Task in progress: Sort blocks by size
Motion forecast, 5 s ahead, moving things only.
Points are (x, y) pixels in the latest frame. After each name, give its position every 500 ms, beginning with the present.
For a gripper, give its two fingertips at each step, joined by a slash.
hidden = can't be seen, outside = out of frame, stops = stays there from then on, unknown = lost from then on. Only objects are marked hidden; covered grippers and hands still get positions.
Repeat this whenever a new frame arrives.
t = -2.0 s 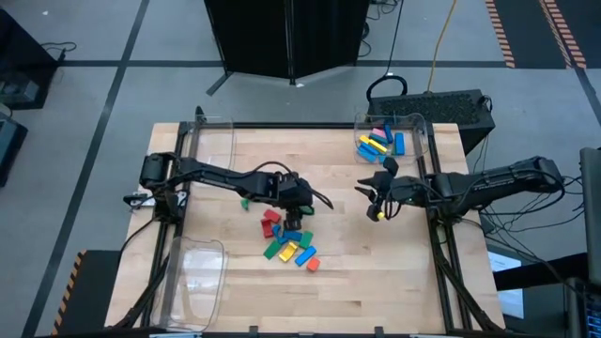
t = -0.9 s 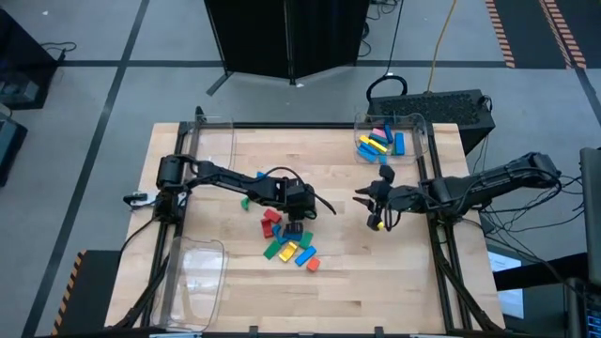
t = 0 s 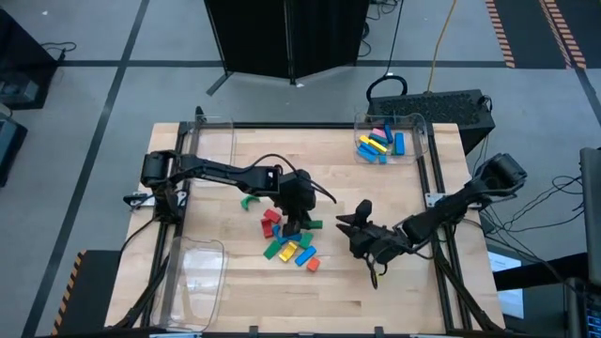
long green block: (312, 224) (314, 226) (317, 226) (319, 226) (323, 224) (332, 207) (354, 177) (373, 153) (383, 137) stops
robot's left gripper: (310, 222)/(309, 226) (313, 224)/(312, 228) (315, 224)/(315, 229) (318, 224)/(317, 228) (318, 218)/(317, 224) (315, 220)/(313, 230) (305, 189)/(304, 204) (280, 187)/(282, 201) (274, 192)/(276, 206) (268, 192)/(271, 205) (267, 192)/(271, 205)
robot's right gripper: (337, 223)/(337, 217) (328, 230)/(328, 218) (323, 228)/(323, 219) (323, 227)/(322, 223) (324, 223)/(324, 220) (332, 212)/(332, 209) (356, 181)/(358, 179) (383, 150)/(385, 148) (386, 142)/(388, 140) stops

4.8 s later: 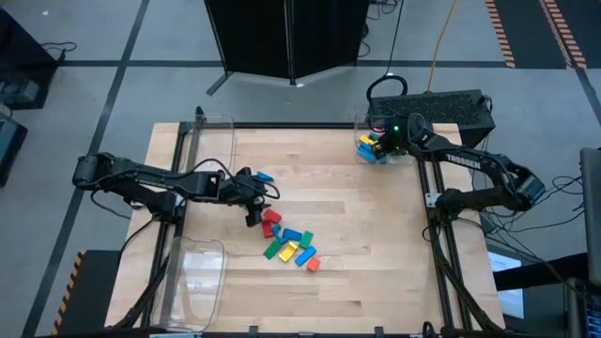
robot's left gripper: (268, 192)/(271, 205) (267, 192)/(270, 205) (264, 181)/(270, 193) (264, 175)/(272, 185) (266, 169)/(269, 184) (260, 167)/(263, 181) (262, 171)/(263, 180) (262, 172)/(263, 177) (258, 156)/(261, 161) (226, 134)/(229, 138) (211, 143)/(215, 146)
robot's right gripper: (382, 140)/(388, 137) (382, 137)/(389, 133) (373, 138)/(380, 134) (359, 155)/(364, 149) (352, 164)/(356, 157) (345, 174)/(349, 167) (343, 176)/(347, 168) stops

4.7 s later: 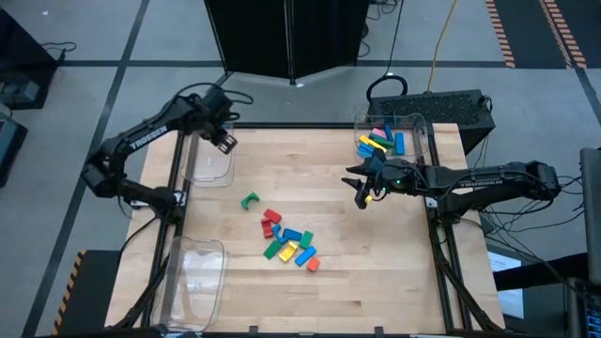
robot's left gripper: (216, 135)/(221, 138) (214, 146)/(218, 149) (212, 152)/(216, 154) (213, 155)/(218, 157) (212, 153)/(220, 158) (209, 150)/(217, 156) (216, 150)/(223, 158) (244, 163)/(248, 172) (266, 191)/(268, 202) (273, 205)/(272, 217) (275, 212)/(273, 223)

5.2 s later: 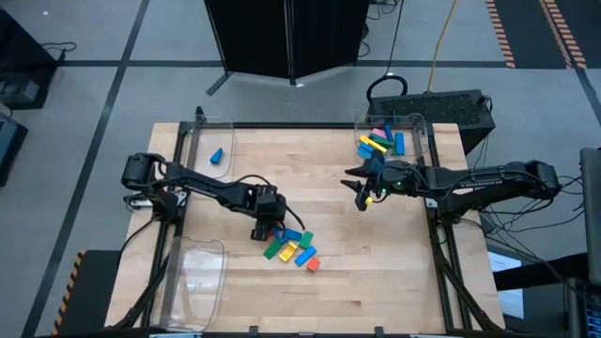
red triangular block: hidden hidden (267, 192) (253, 181) (231, 163) (209, 146) (209, 150) stops
robot's left gripper: (276, 212)/(273, 223) (276, 214)/(275, 221) (274, 201)/(275, 208) (251, 166)/(254, 173) (225, 145)/(230, 150) (210, 139)/(216, 143) (209, 148)/(214, 151) (209, 153)/(215, 156) (207, 151)/(217, 157) (204, 141)/(215, 147) (213, 143)/(222, 152)

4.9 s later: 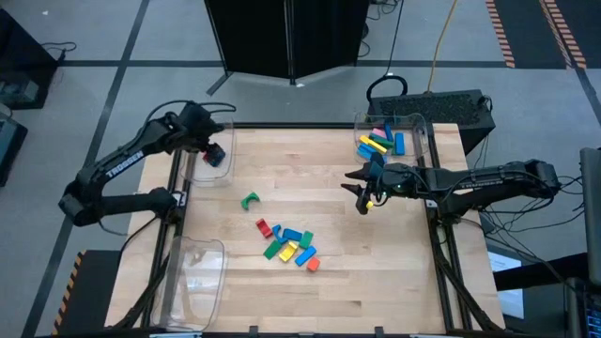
robot's left gripper: (210, 141)/(219, 150) (236, 151)/(243, 162) (260, 162)/(264, 176) (281, 188)/(282, 203) (289, 213)/(289, 228) (284, 220)/(283, 235) (273, 211)/(273, 226) (267, 201)/(268, 215) (285, 218)/(283, 232) (290, 223)/(286, 237) (292, 224)/(288, 238)

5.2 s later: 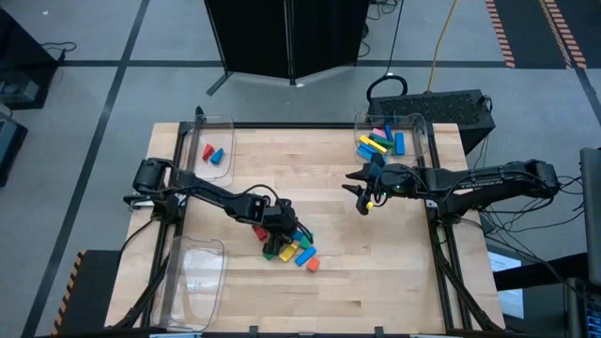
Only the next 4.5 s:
blue rectangular block: (293, 234) (291, 227) (290, 220) (272, 195) (249, 165) hidden hidden (217, 151) hidden hidden
robot's left gripper: (292, 227)/(289, 240) (292, 229)/(289, 240) (290, 225)/(289, 232) (269, 190)/(271, 197) (237, 157)/(242, 163) (216, 148)/(222, 153) (208, 155)/(214, 160) (212, 159)/(217, 164) stops

